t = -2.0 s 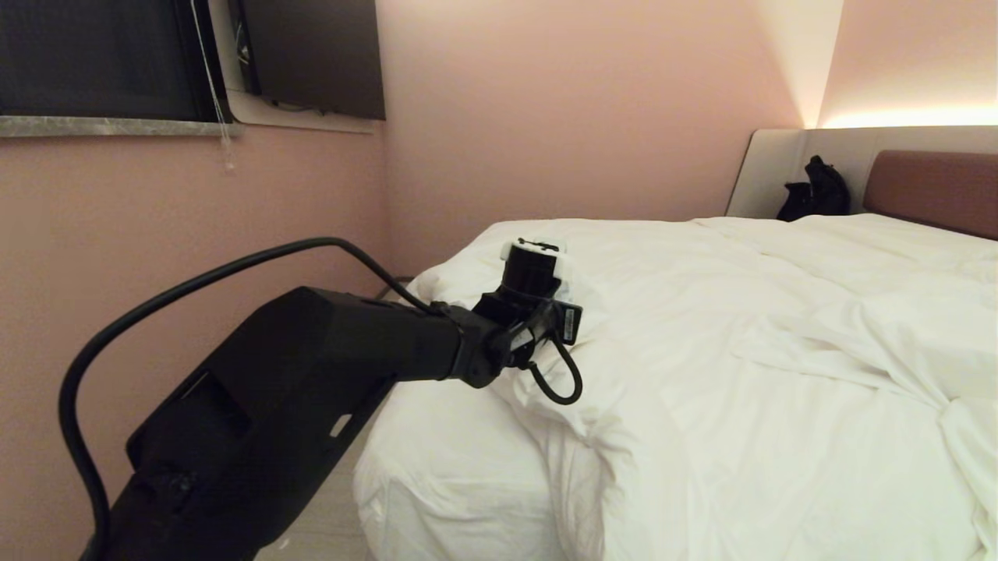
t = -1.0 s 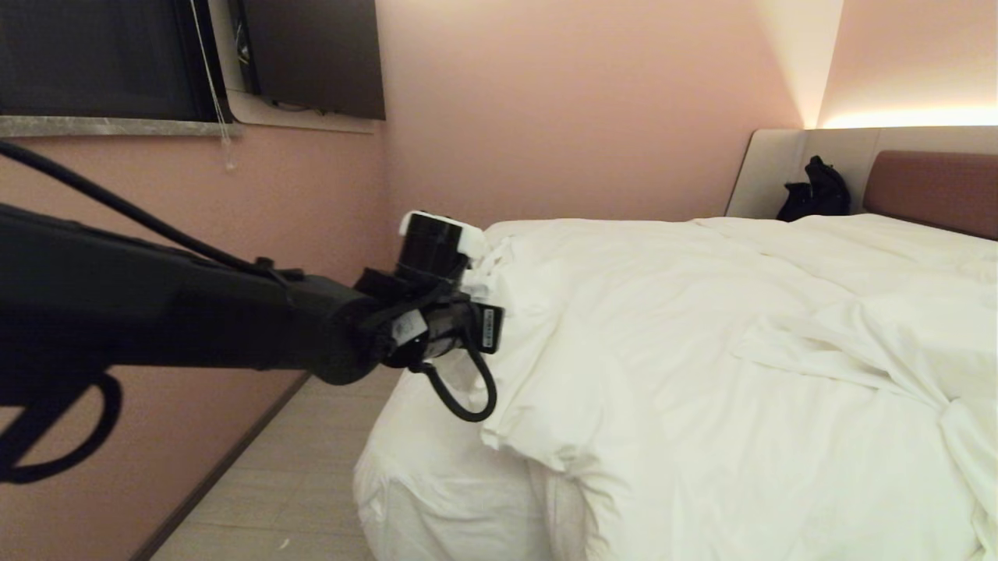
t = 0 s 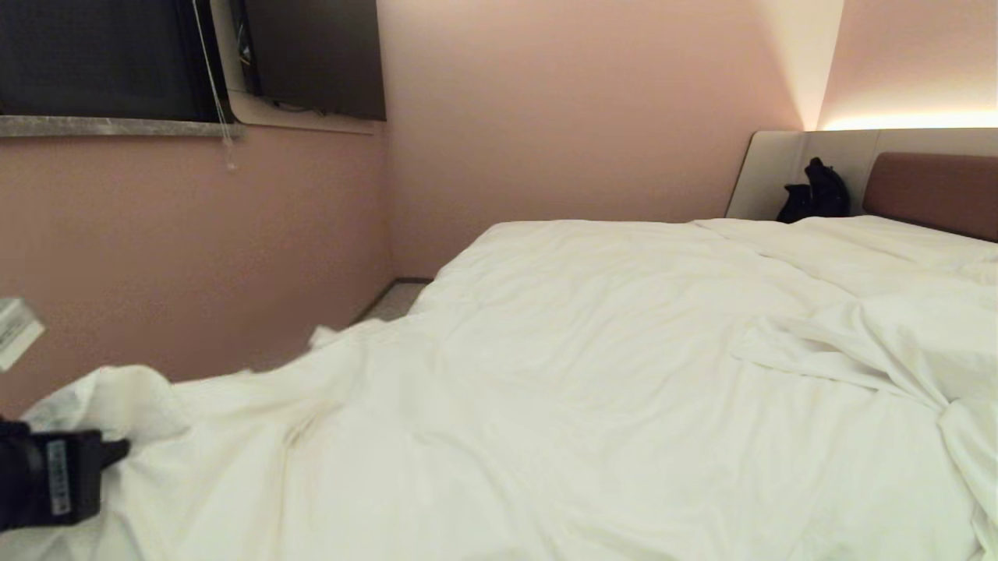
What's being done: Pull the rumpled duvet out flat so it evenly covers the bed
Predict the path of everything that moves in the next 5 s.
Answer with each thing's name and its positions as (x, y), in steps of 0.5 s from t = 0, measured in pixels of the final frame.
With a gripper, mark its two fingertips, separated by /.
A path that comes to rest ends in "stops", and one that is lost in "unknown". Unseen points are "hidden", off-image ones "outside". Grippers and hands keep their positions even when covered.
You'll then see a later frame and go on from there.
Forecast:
white duvet: (593, 405) (608, 408) (614, 407) (661, 397) stops
robot's left gripper: (124, 435)/(132, 434) (27, 540)/(37, 538) (15, 542)/(50, 536) outside/(89, 514) outside/(98, 480) outside/(51, 451) outside outside outside outside outside

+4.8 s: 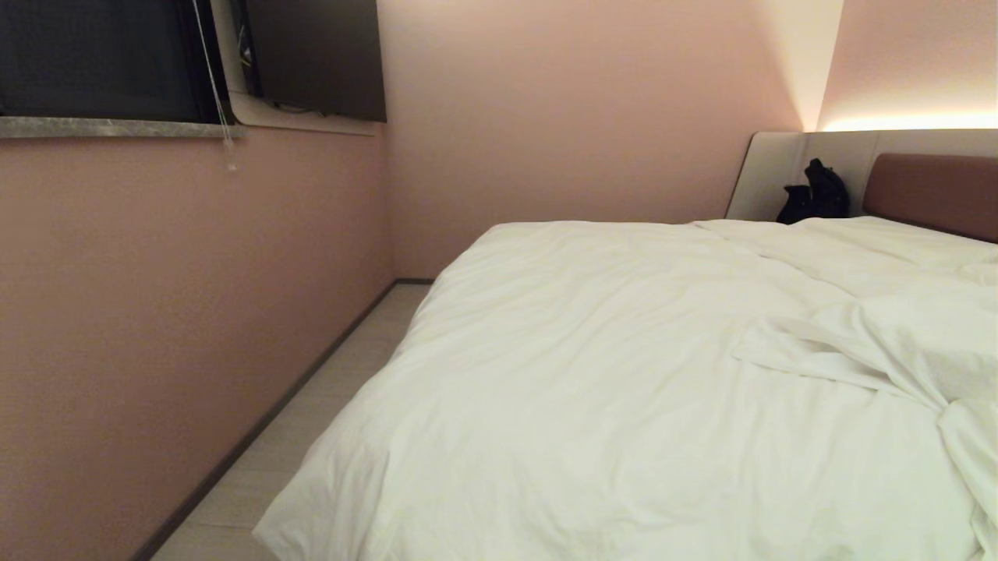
white duvet: (664, 396) (664, 396) (664, 396) (664, 396) (664, 396) (664, 396) (665, 396) (667, 394) (664, 393) (652, 393) (639, 393)

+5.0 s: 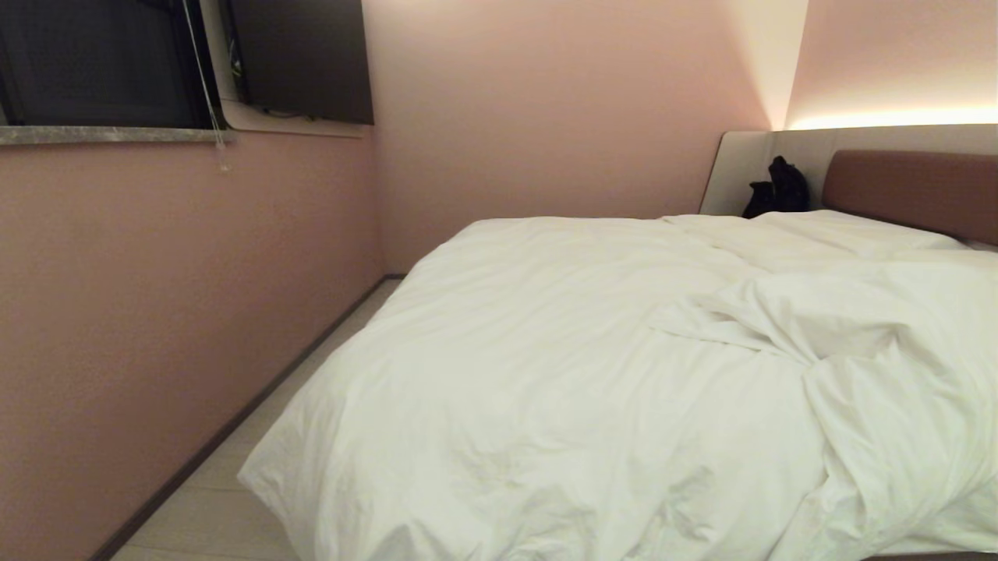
white duvet: (639, 393) (599, 392) (559, 390) (519, 389) (479, 388) (442, 389) (405, 390) (378, 390) stops

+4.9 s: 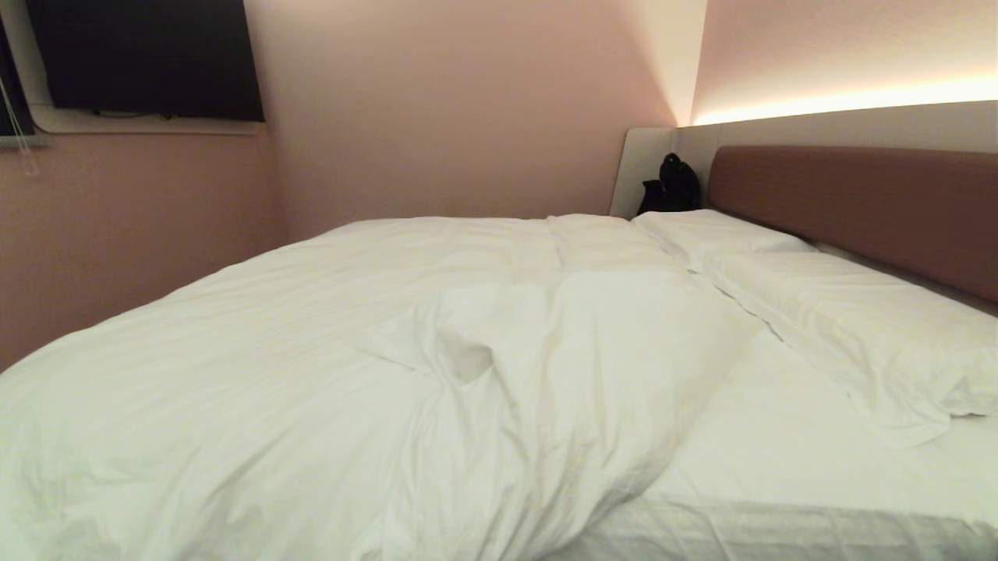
robot's right gripper: outside outside outside outside (853, 230)/(853, 230) (690, 261)/(690, 261) (623, 302)/(647, 303) (581, 332)/(620, 328) (564, 357)/(608, 347) (562, 380)/(606, 369) (563, 388)/(607, 376)

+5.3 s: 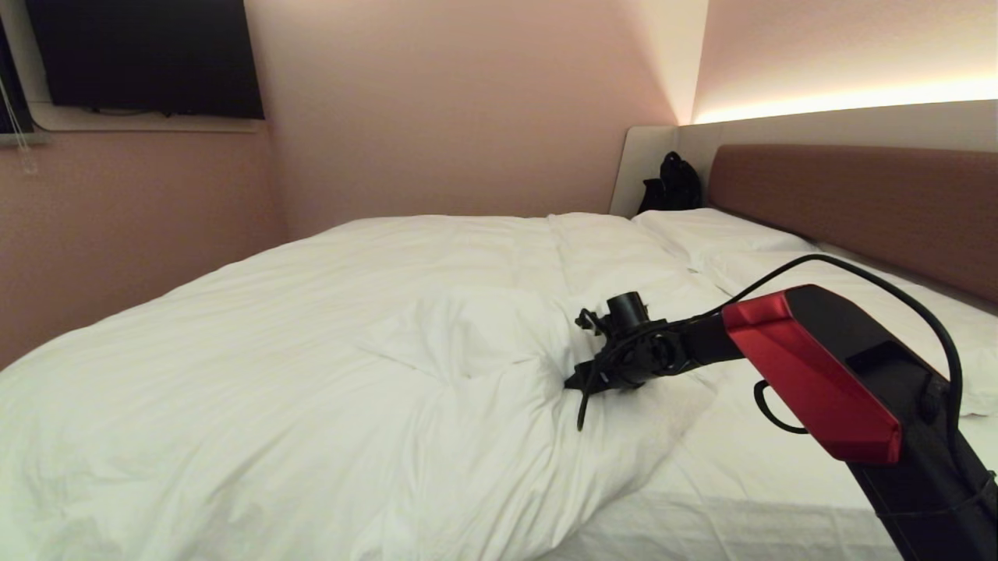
white duvet: (376, 394) (376, 394) (377, 394) (382, 396) (400, 401) (415, 403) (427, 405) stops
robot's right gripper: (573, 386)/(602, 378) (587, 380)/(588, 380) (595, 366)/(595, 366) (640, 378)/(640, 378) (721, 416)/(721, 416) (802, 458)/(802, 457) (811, 487)/(826, 482) (793, 494)/(844, 476) (738, 445)/(795, 421) (679, 412)/(727, 406) (680, 409)/(681, 408)

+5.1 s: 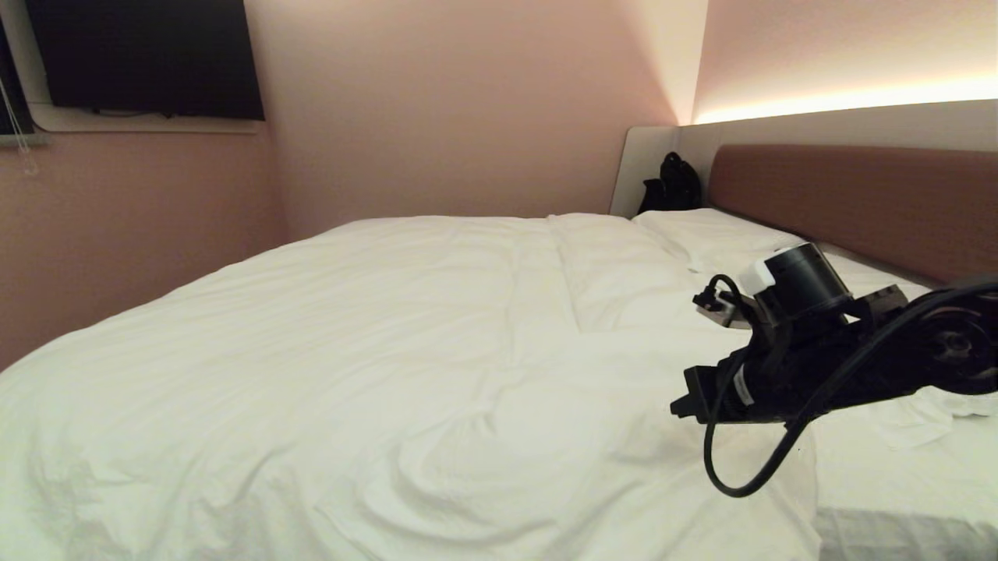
robot's right gripper: (677, 409)/(677, 409) (662, 419)/(662, 419) (659, 427)/(678, 436) (672, 426)/(730, 452) (680, 432)/(750, 464) (668, 443)/(737, 470) (667, 450)/(734, 474) (681, 457)/(723, 471) (701, 460)/(704, 460) (743, 458)/(744, 458) (850, 484)/(850, 484)

